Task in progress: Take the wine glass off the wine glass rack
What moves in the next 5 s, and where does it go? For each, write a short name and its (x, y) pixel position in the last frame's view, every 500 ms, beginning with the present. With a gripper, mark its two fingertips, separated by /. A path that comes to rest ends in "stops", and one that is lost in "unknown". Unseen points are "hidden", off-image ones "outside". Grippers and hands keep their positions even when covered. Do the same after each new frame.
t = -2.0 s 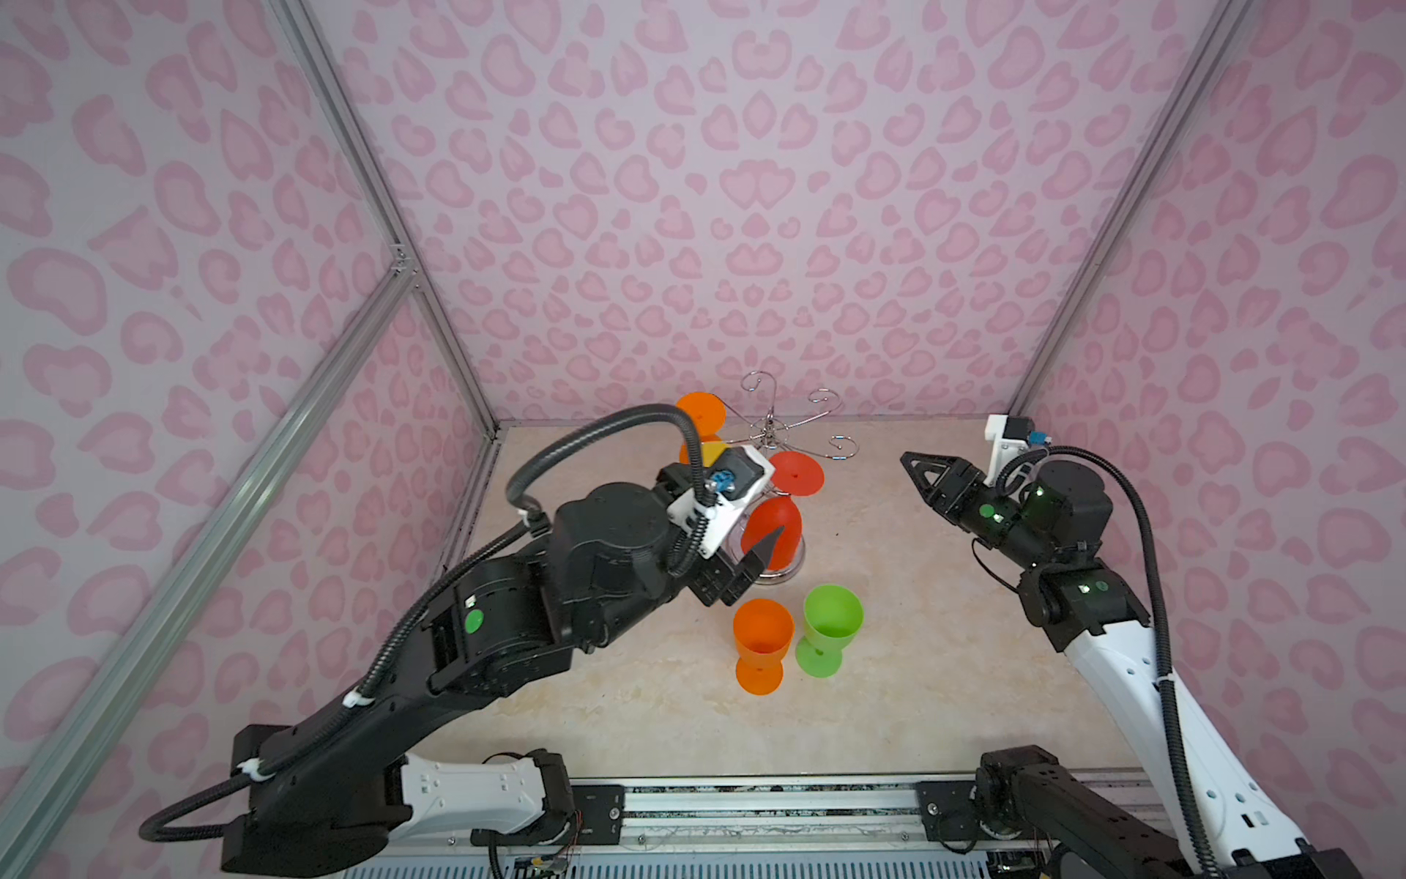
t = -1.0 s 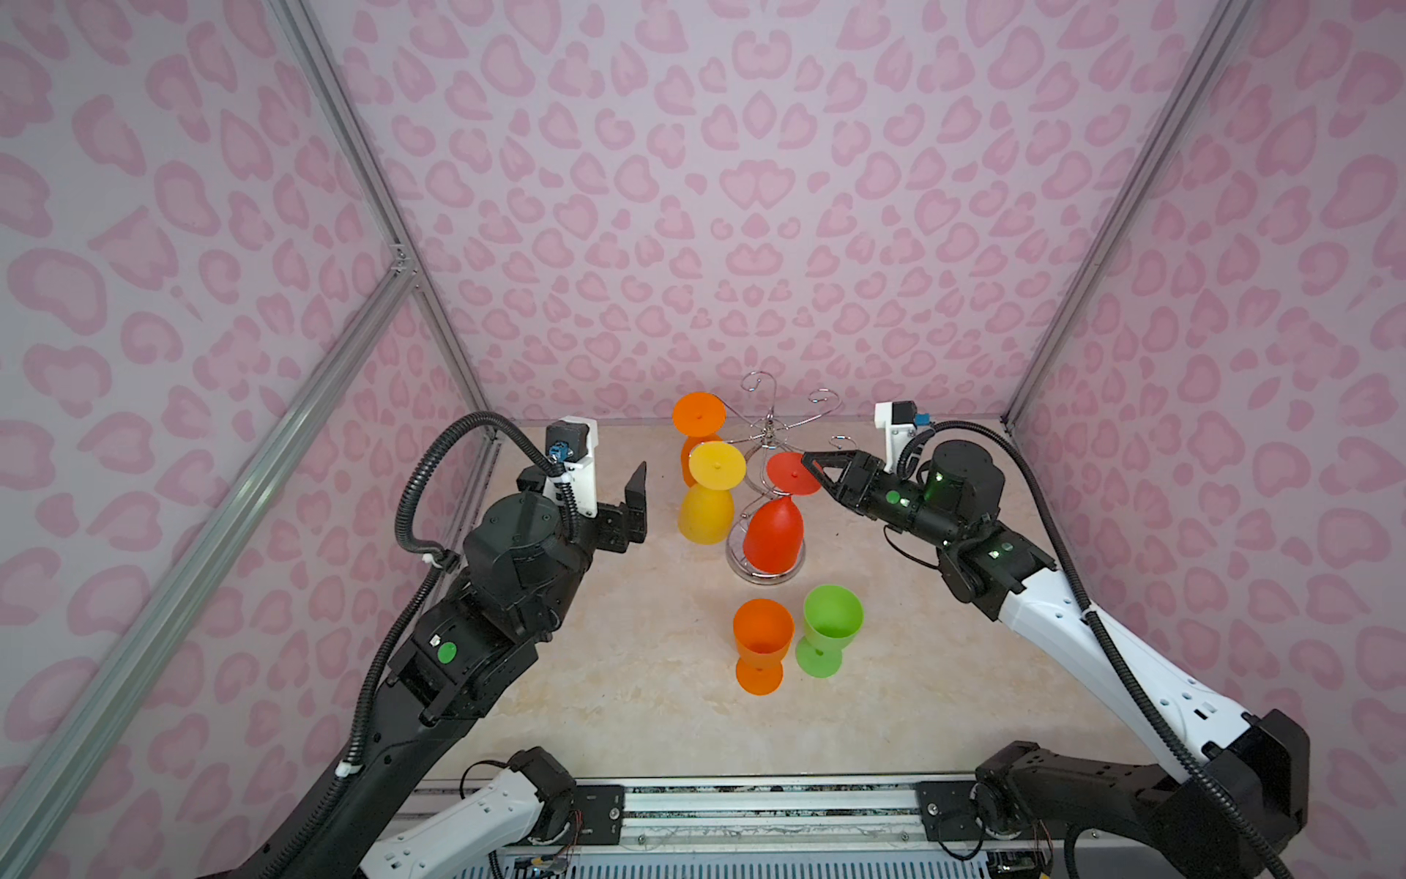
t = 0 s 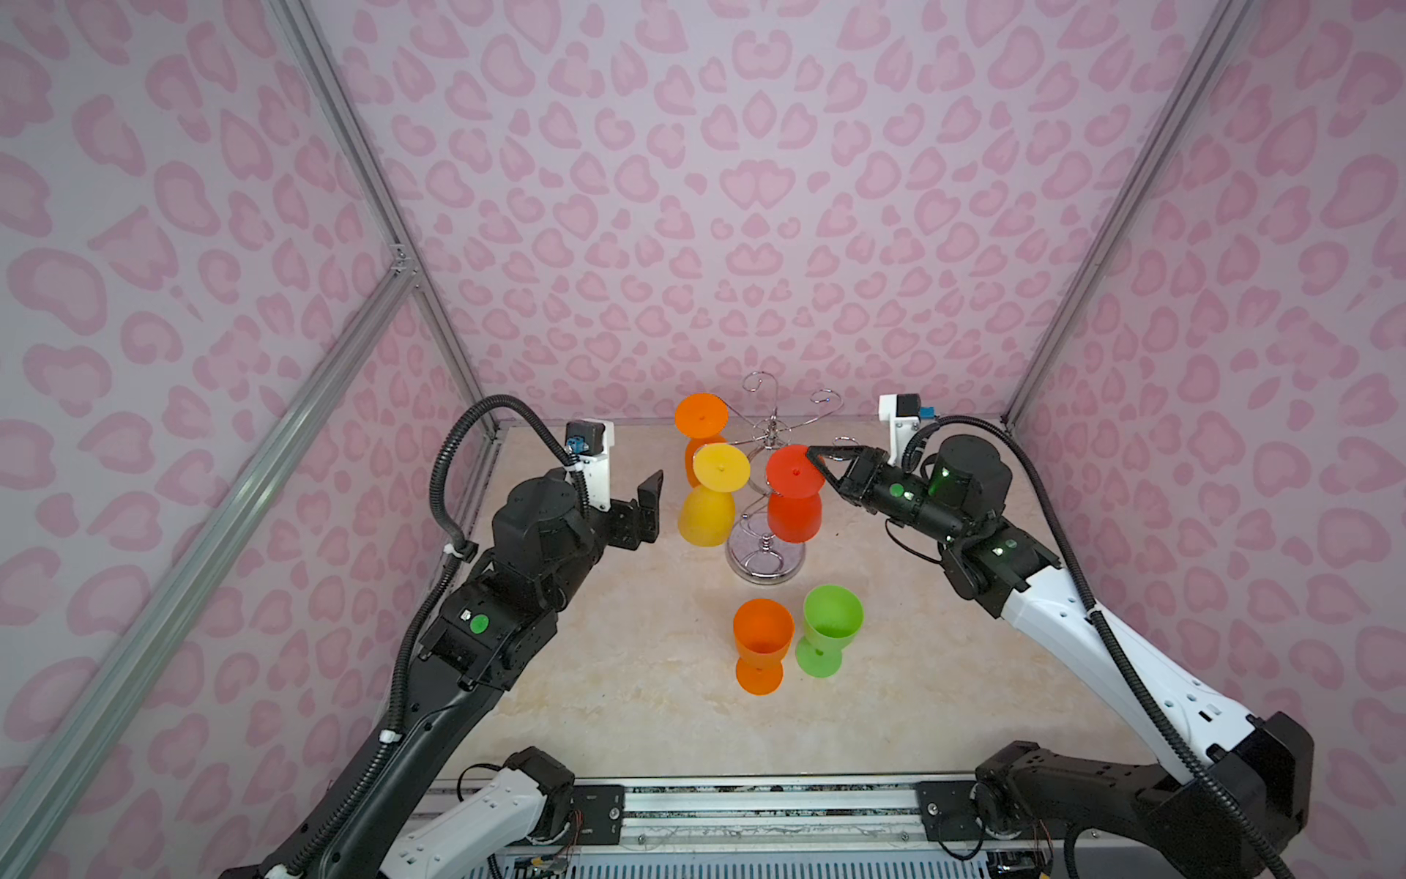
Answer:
red wine glass: (795, 494) (798, 490) (798, 485) (794, 487) (790, 491) (780, 492) (772, 489) (781, 478) (799, 479) (854, 477) (925, 464)
robot's right gripper: (810, 451)/(811, 451) (820, 444)/(820, 444) (817, 443)/(817, 443) (809, 443)/(809, 443) (811, 448)/(811, 448) (799, 451)/(799, 452) (786, 443)/(786, 443) (796, 432)/(796, 433) (811, 433)/(811, 433) (840, 437)/(840, 438) (954, 424)/(955, 425)

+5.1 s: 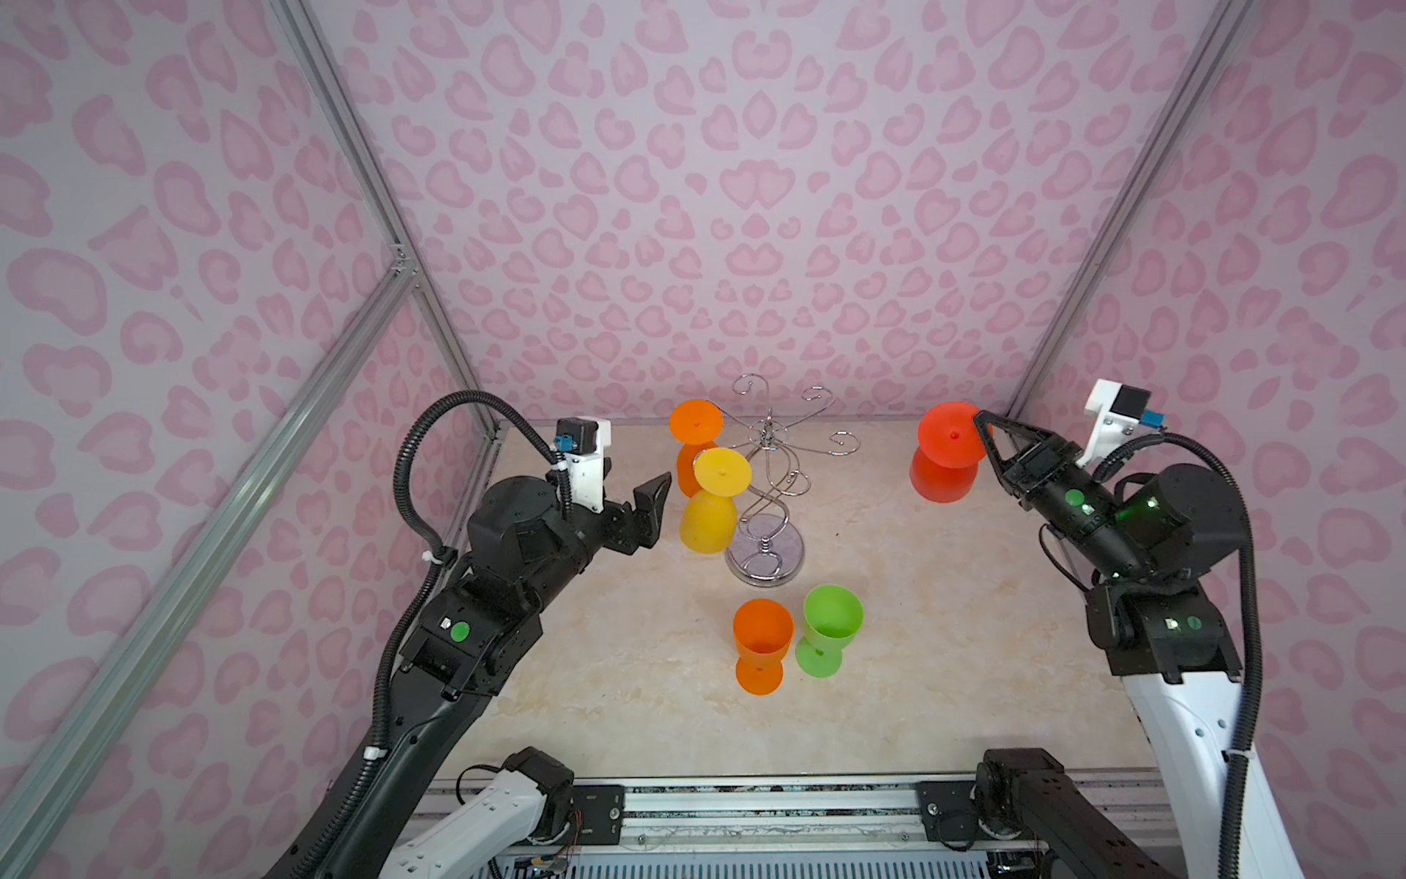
red wine glass: (947, 453) (907, 409) (817, 415) (816, 424) (807, 434) (789, 444) (776, 453) (768, 455) (729, 481) (670, 567) (650, 611)
robot's left gripper: (613, 462)/(670, 477) (726, 448)/(755, 492) (763, 446)/(775, 498) (751, 446)/(766, 492) (744, 442)/(759, 491) (740, 460)/(746, 486) (735, 487)/(735, 494) (725, 499)/(726, 503) (703, 519)/(704, 522) (655, 589)/(657, 591) (640, 623)/(642, 624)
robot's right gripper: (978, 415)/(978, 415) (967, 386)/(967, 385) (892, 395)/(892, 395) (905, 402)/(904, 402) (887, 412)/(887, 412) (884, 413)/(883, 413) (866, 413)/(866, 413) (876, 408)/(856, 410) (912, 416)/(925, 422) (939, 458)/(956, 466) (946, 465)/(963, 475)

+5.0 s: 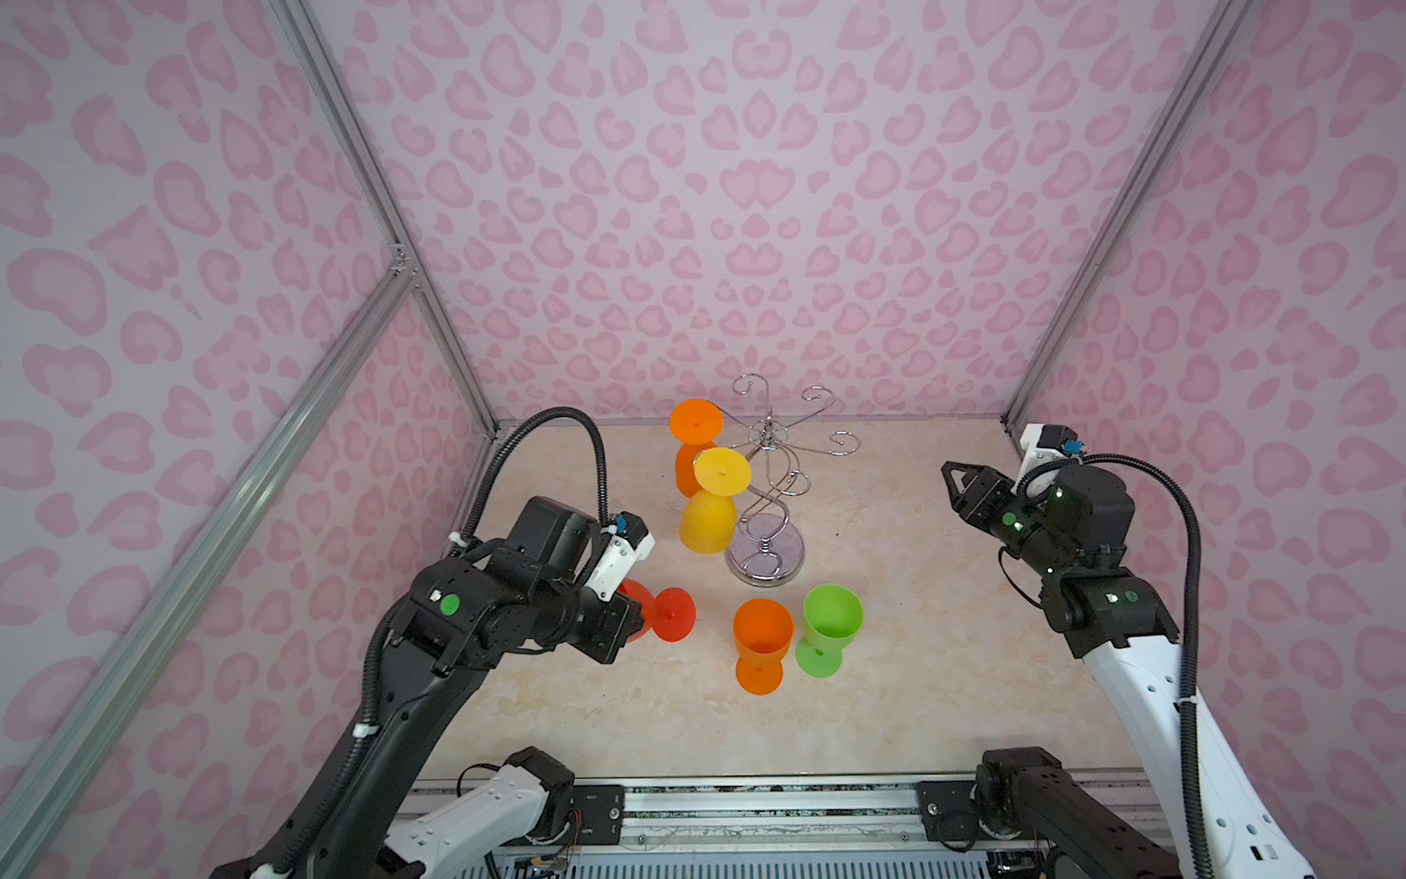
red wine glass: (650, 611) (656, 626) (660, 635) stops
robot's left gripper: (640, 623)/(642, 624) (664, 635)/(667, 636) (673, 639)/(675, 640) (674, 639)/(681, 642) (660, 623)/(696, 636) (640, 581)/(682, 595) (682, 530)/(703, 519) (706, 513)/(716, 492) (708, 505)/(715, 483) (717, 500)/(724, 479) (722, 494)/(727, 480)

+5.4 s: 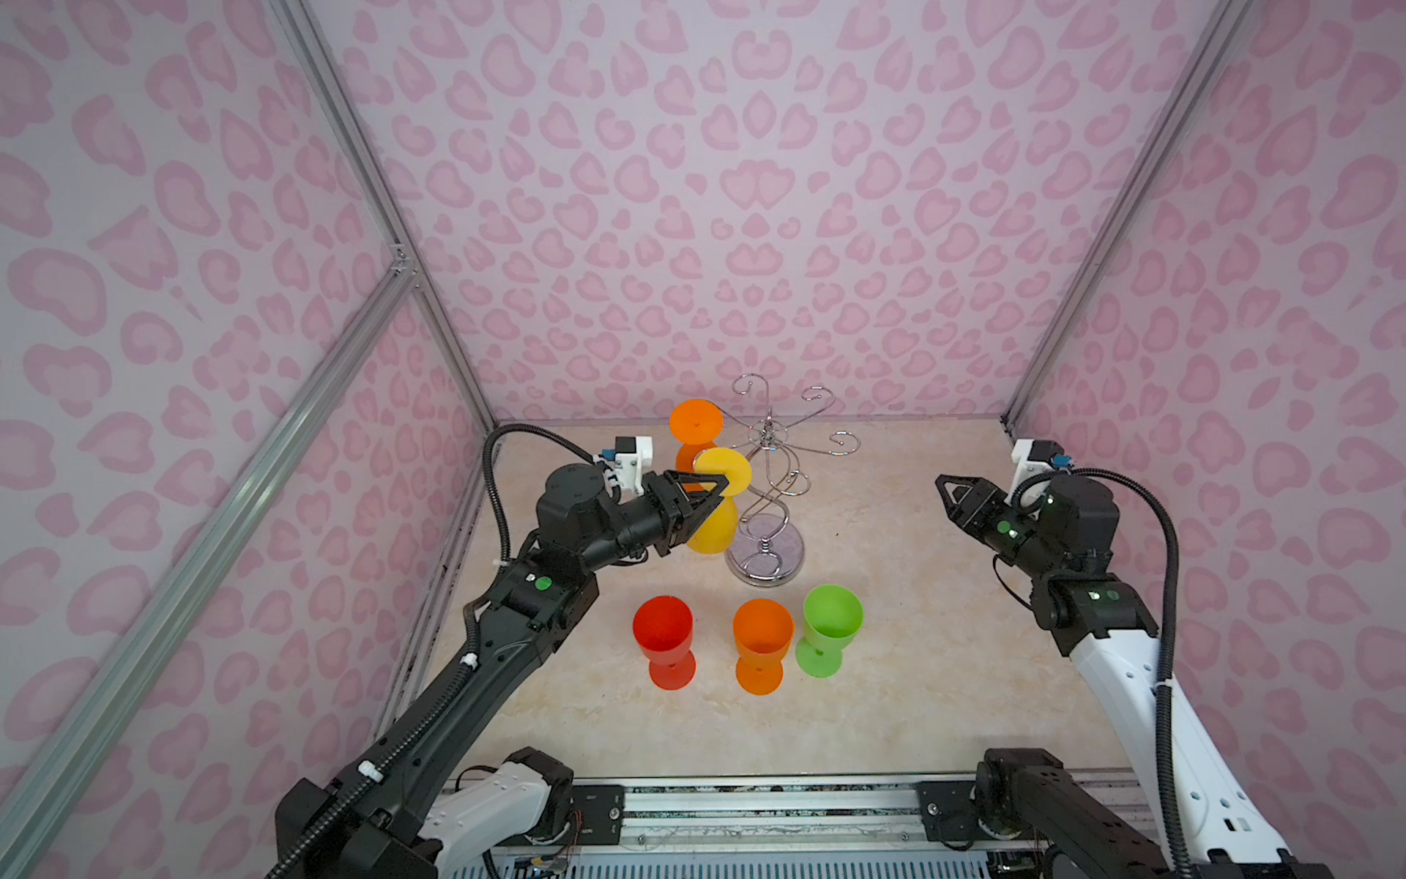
robot's left gripper: (722, 494)/(727, 481) (722, 494)/(726, 484) (722, 494)/(724, 489) (721, 494)/(722, 493) (719, 490)/(720, 488) (711, 486)/(712, 484) (707, 489)/(707, 487) (697, 483)/(697, 481) (703, 476)/(703, 474) (720, 477)/(720, 475) (728, 480)/(728, 478)

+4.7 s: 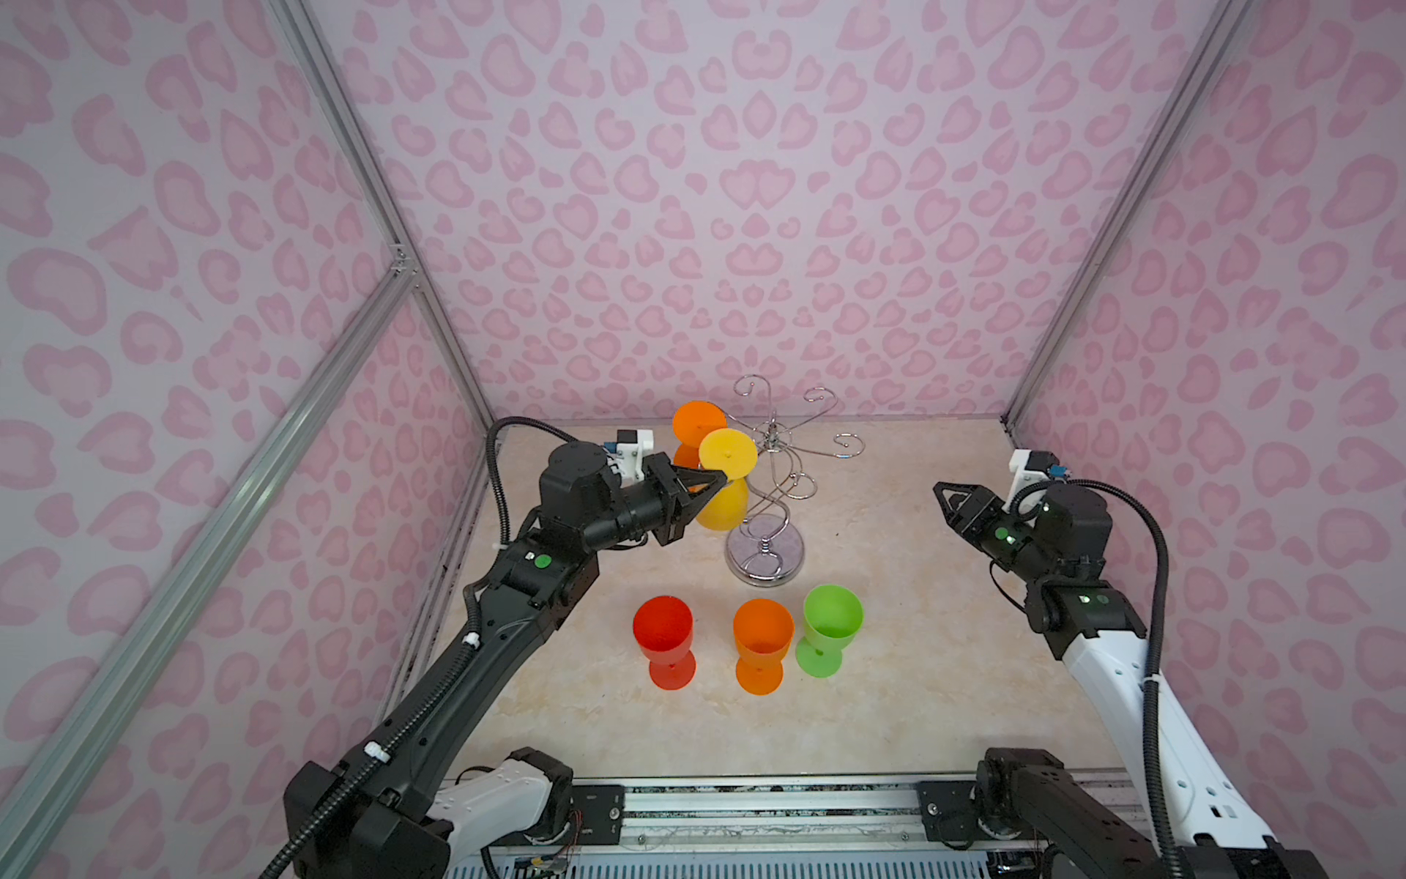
yellow wine glass: (725, 479) (730, 481) (729, 486) (725, 494) (721, 496) (734, 465) (789, 418) (822, 402) (839, 394) (847, 387) (855, 393)
robot's left gripper: (725, 479)/(725, 477) (728, 480)/(728, 478) (724, 487)/(725, 485) (719, 500)/(720, 498) (706, 514)/(706, 512) (710, 488)/(710, 487) (767, 448)/(767, 447) (794, 427)/(793, 426) (809, 420)/(808, 419) (812, 414)/(811, 413) (810, 400)/(808, 399)
robot's right gripper: (937, 486)/(950, 496) (937, 488)/(950, 498) (936, 488)/(948, 499) (934, 488)/(946, 500) (932, 481)/(943, 492) (930, 461)/(938, 469) (896, 432)/(897, 436) (911, 405)/(895, 407) (909, 409)/(889, 407) (899, 411)/(884, 409) (911, 420)/(904, 417)

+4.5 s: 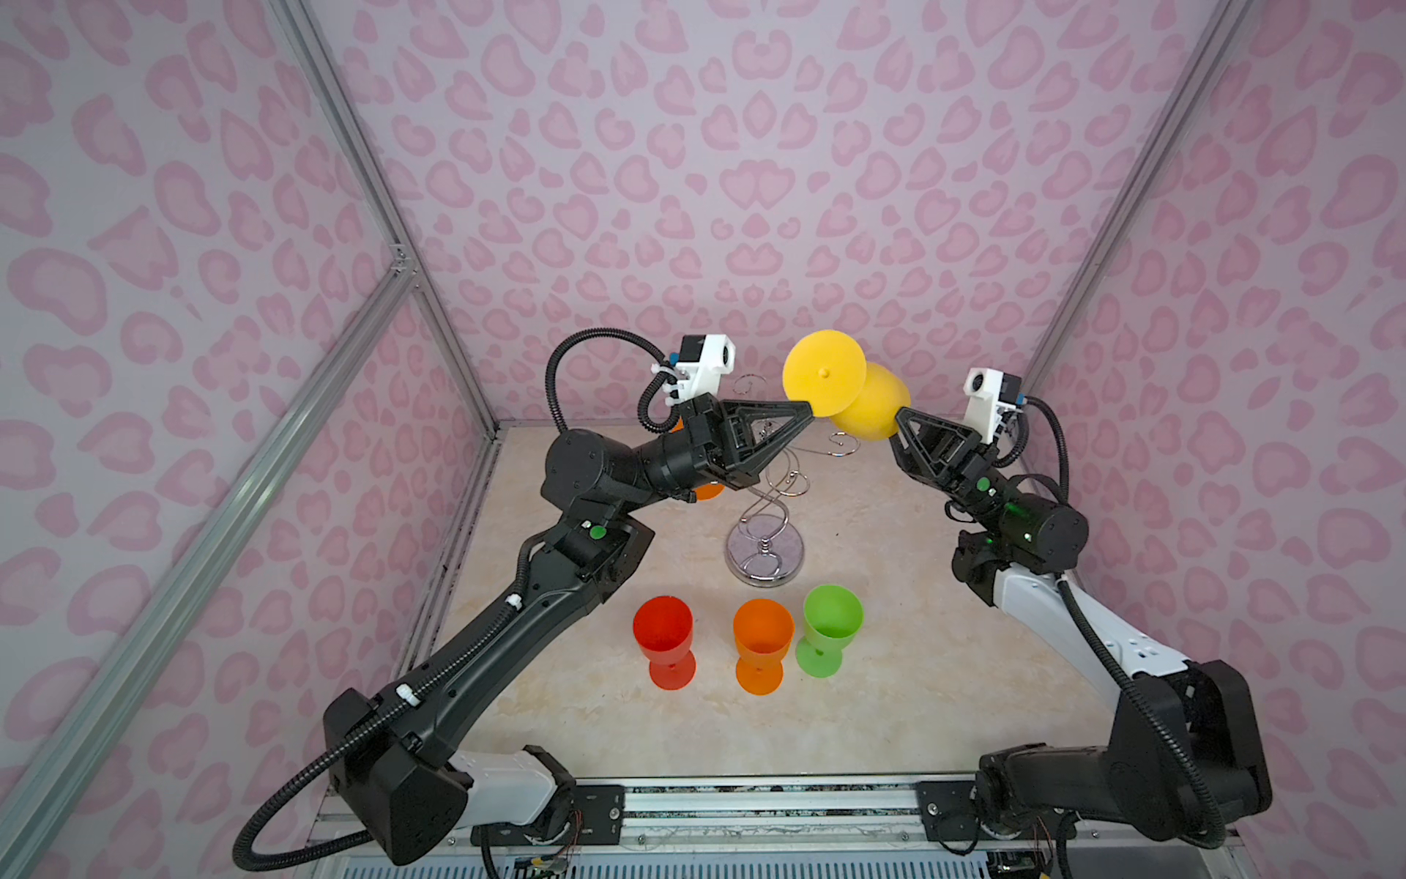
yellow wine glass: (848, 387) (855, 394) (862, 401) (910, 382) (974, 425) (938, 541) (891, 568) (874, 566) (863, 570) stops
robot's left gripper: (812, 413)/(811, 412) (810, 399)/(808, 398) (822, 406)/(814, 398) (821, 429)/(808, 421) (763, 465)/(772, 476) (696, 471)/(724, 483) (693, 470)/(722, 483) (696, 472)/(724, 485) (697, 476)/(725, 489) (676, 476)/(703, 478) (632, 466)/(649, 450)
robot's right gripper: (900, 412)/(885, 409) (912, 420)/(906, 418) (917, 430)/(916, 429) (957, 394)/(956, 394) (984, 440)/(985, 440) (914, 542)/(914, 542) (875, 562)/(875, 562) (855, 560)/(861, 559) (848, 552)/(862, 549) (862, 541)/(877, 539) (905, 529)/(921, 529)

